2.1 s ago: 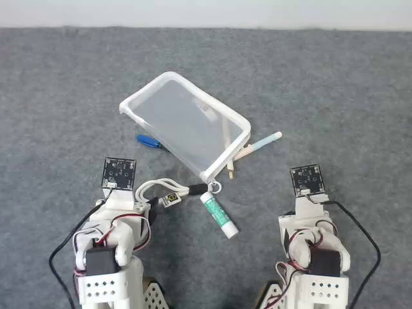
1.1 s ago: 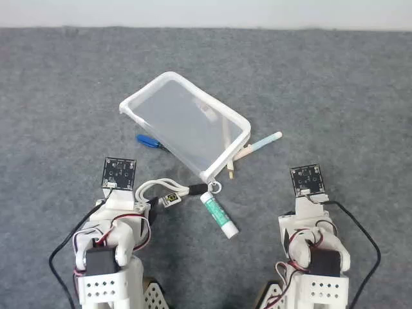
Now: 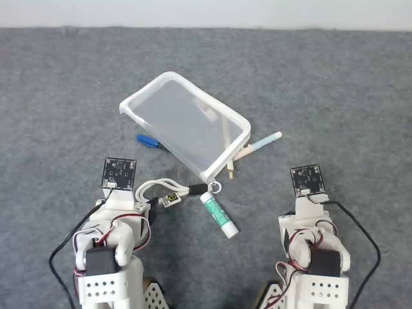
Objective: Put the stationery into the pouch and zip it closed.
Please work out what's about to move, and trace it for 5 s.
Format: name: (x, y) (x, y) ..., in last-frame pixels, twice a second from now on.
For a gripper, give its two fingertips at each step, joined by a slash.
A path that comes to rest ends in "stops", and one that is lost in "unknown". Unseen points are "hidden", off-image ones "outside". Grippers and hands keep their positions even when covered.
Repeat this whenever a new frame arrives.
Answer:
left gripper: (125, 197)/(157, 198) (125, 197)/(157, 198) (126, 196)/(158, 198) (128, 196)/(161, 198) (130, 195)/(159, 197) (130, 195)/(136, 196) stops
right gripper: (297, 205)/(303, 204) (297, 205)/(303, 204) (297, 205)/(303, 204) (297, 205)/(303, 204) (297, 205)/(303, 204) (296, 204)/(302, 203) (292, 195)/(298, 193) (288, 186)/(294, 184) (254, 179)/(260, 176) (210, 179)/(216, 174) (198, 183)/(209, 174)

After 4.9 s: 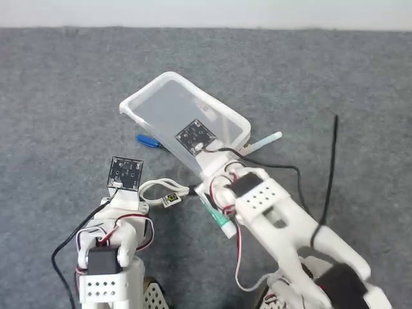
translucent white zipper pouch: (185, 125) (176, 108) (170, 95) (170, 95) (170, 95) (170, 95) (169, 97) (169, 102) (168, 107) (168, 111) (170, 114)
coiled white cable: (170, 192) (167, 193) (171, 183) (171, 183) (171, 183) (171, 183) (177, 188) (188, 195) (198, 202) (203, 201) (204, 198)
left gripper: (130, 195)/(136, 196) (130, 195)/(136, 196) (130, 195)/(136, 196) (129, 195)/(135, 196) (127, 195)/(133, 196) (126, 195)/(133, 196) (125, 193)/(131, 194) (123, 190)/(130, 190) (121, 186)/(128, 186) (116, 176)/(124, 176) (123, 166)/(154, 168)
right gripper: (198, 184)/(209, 176) (199, 173)/(214, 162) (203, 154)/(220, 144) (198, 155)/(219, 148) (190, 156)/(214, 153) (184, 161)/(208, 159) (185, 163)/(205, 162) (189, 163)/(204, 161) (193, 163)/(203, 159) (195, 161)/(203, 157) (197, 159)/(205, 154)

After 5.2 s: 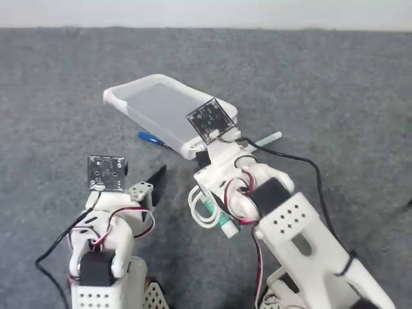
translucent white zipper pouch: (171, 115) (169, 122) (169, 122) (167, 122) (160, 105) (167, 119) (176, 124) (176, 124) (174, 124) (173, 127) (162, 133)
coiled white cable: (205, 196) (199, 207) (196, 209) (203, 213) (207, 213) (214, 205) (221, 197) (218, 200) (212, 205) (216, 207) (224, 201)
left gripper: (126, 162)/(165, 165) (138, 162)/(176, 167) (138, 161)/(176, 167) (140, 159)/(178, 167) (133, 158)/(149, 160) (118, 160)/(123, 160) (114, 160)/(118, 160) (121, 161)/(141, 161) (129, 161)/(170, 162) (128, 161)/(159, 165) (121, 165)/(127, 167)
right gripper: (198, 158)/(206, 153) (189, 169)/(196, 164) (185, 171)/(192, 166) (183, 173)/(191, 167) (178, 177)/(185, 171) (188, 168)/(196, 163) (198, 160)/(206, 155) (192, 163)/(200, 157) (183, 168)/(191, 162) (187, 170)/(195, 163) (197, 164)/(205, 157)

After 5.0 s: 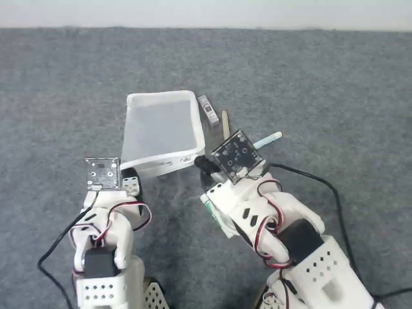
translucent white zipper pouch: (162, 133) (158, 133) (154, 135) stops
coiled white cable: (224, 201) (232, 194) (233, 195) (232, 202) stops
beige pen: (228, 145) (228, 145) (228, 145) (228, 145) (228, 145) (228, 145) (229, 149) (230, 154) (230, 158) (229, 160) (229, 160)
left gripper: (121, 165)/(127, 167) (116, 166)/(122, 167) (112, 168)/(118, 168) stops
right gripper: (197, 164)/(205, 157) (206, 157)/(213, 150) (217, 151)/(234, 142) (226, 146)/(255, 133) (220, 144)/(246, 132) (215, 141)/(238, 130) (217, 144)/(237, 134) (218, 147)/(236, 138) (224, 148)/(240, 140) (236, 143)/(254, 136) (213, 144)/(235, 132)

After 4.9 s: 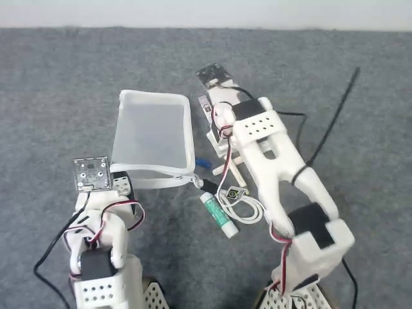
translucent white zipper pouch: (154, 138) (154, 138) (154, 138) (154, 138) (154, 138) (154, 138) (145, 145) (136, 151) (142, 137) (148, 123) (144, 114)
coiled white cable: (234, 202) (234, 202) (234, 202) (234, 202) (234, 203) (234, 203) (226, 203) (218, 203) (216, 181) (214, 159) (204, 144)
beige pen: (229, 160) (229, 160) (229, 160) (231, 161) (234, 161) (237, 162) (241, 169) (245, 176) (247, 170) (248, 164) (230, 143)
left gripper: (112, 169)/(118, 169) (112, 169)/(118, 169) (112, 169)/(118, 169) (112, 169)/(118, 169) (112, 169)/(118, 169) (112, 169)/(118, 169) (102, 161)/(108, 164) (91, 154)/(98, 158) (98, 137)/(104, 141) (104, 121)/(110, 123) (102, 118)/(108, 121)
right gripper: (214, 142)/(236, 131) (212, 152)/(233, 136) (214, 157)/(234, 142) (220, 162)/(236, 150) (226, 167)/(238, 158) (232, 172)/(241, 166) (231, 165)/(239, 160) (230, 158)/(238, 153) (234, 148)/(242, 144) (237, 139)/(246, 136) (220, 118)/(232, 114)

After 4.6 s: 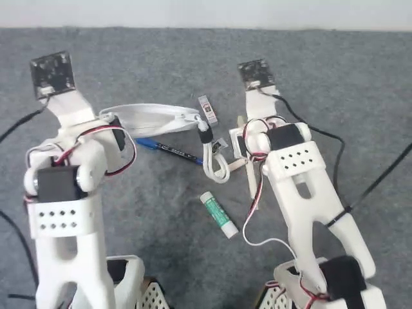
translucent white zipper pouch: (149, 120) (143, 113) (137, 106) (142, 109) (144, 108) (148, 109) (152, 111) (152, 116) stops
coiled white cable: (214, 154) (202, 142) (191, 129) hidden hidden hidden (211, 131) (212, 136) (210, 140) (210, 141) (212, 138)
beige pen: (248, 162) (225, 138) (202, 114) (181, 85) (160, 64) (158, 85) (165, 110) (165, 120) (159, 125) stops
left gripper: (105, 117)/(111, 120) (101, 118)/(107, 121) (97, 118)/(102, 122) (104, 118)/(109, 122) (106, 119)/(111, 123) (110, 119)/(115, 123) (112, 120)/(117, 124) stops
right gripper: (238, 137)/(247, 134) (216, 113)/(229, 109) (193, 89)/(210, 84) (174, 65)/(194, 59) (153, 46)/(172, 42) (147, 69)/(162, 63) (154, 100)/(165, 92) (155, 109)/(170, 94) (155, 113)/(176, 91) (163, 110)/(184, 93) (177, 104)/(199, 91)

